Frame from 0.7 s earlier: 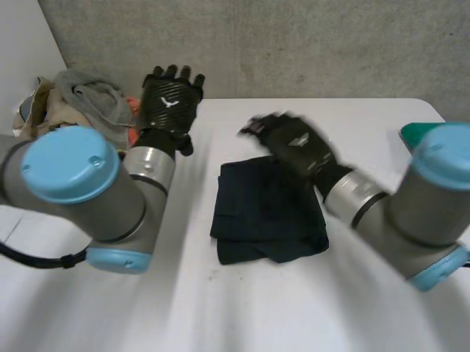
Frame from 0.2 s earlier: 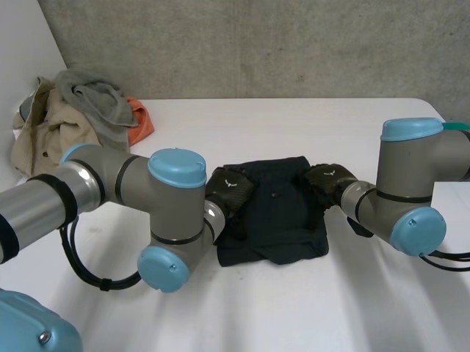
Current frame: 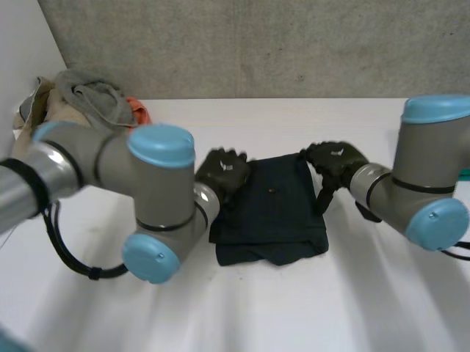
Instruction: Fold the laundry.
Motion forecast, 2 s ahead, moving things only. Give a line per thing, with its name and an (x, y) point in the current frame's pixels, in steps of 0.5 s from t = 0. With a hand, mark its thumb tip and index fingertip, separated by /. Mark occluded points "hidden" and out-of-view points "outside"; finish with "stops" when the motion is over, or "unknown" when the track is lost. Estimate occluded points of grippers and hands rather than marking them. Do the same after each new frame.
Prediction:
dark navy folded shorts: (269, 210) (267, 210) (257, 195) (355, 133) (433, 84)
left robot hand: (231, 214)/(253, 161) (246, 213)/(307, 135) (242, 214)/(302, 136) (239, 210)/(297, 132) (237, 206)/(294, 130)
right robot hand: (319, 213)/(300, 155) (293, 266)/(273, 195) (283, 217)/(264, 183) outside outside

